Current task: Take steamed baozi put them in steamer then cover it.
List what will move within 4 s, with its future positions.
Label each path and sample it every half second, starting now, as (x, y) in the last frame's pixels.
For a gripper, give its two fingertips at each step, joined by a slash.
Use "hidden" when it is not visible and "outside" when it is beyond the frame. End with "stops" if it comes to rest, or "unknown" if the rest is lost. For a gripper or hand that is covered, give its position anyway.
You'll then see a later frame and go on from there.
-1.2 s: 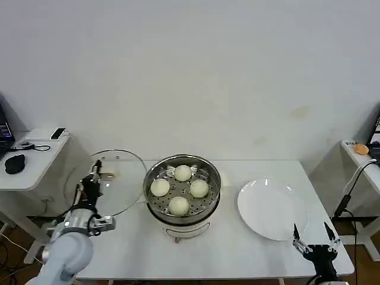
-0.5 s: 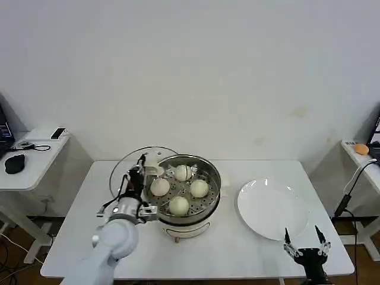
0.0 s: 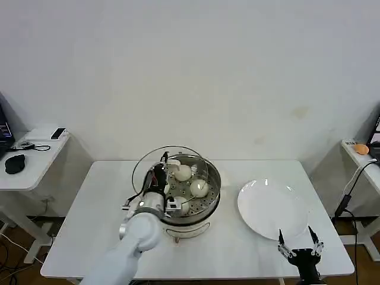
glass lid with white handle: (170, 175) (180, 180) (182, 183) stops
robot's left gripper: (169, 156)/(169, 156) (181, 161)/(181, 161) (183, 164)/(183, 164) (182, 158)/(184, 173) (178, 159)/(181, 175) (172, 166)/(178, 183) (124, 170)/(146, 182) (87, 205)/(113, 206) (85, 226)/(110, 224)
robot's right gripper: (283, 227)/(308, 224) (280, 227)/(305, 225) (279, 228)/(303, 225) (277, 228)/(301, 226) (276, 229)/(300, 226) (277, 231)/(302, 228) (267, 233)/(291, 230) (261, 236)/(283, 231) (258, 238)/(280, 232)

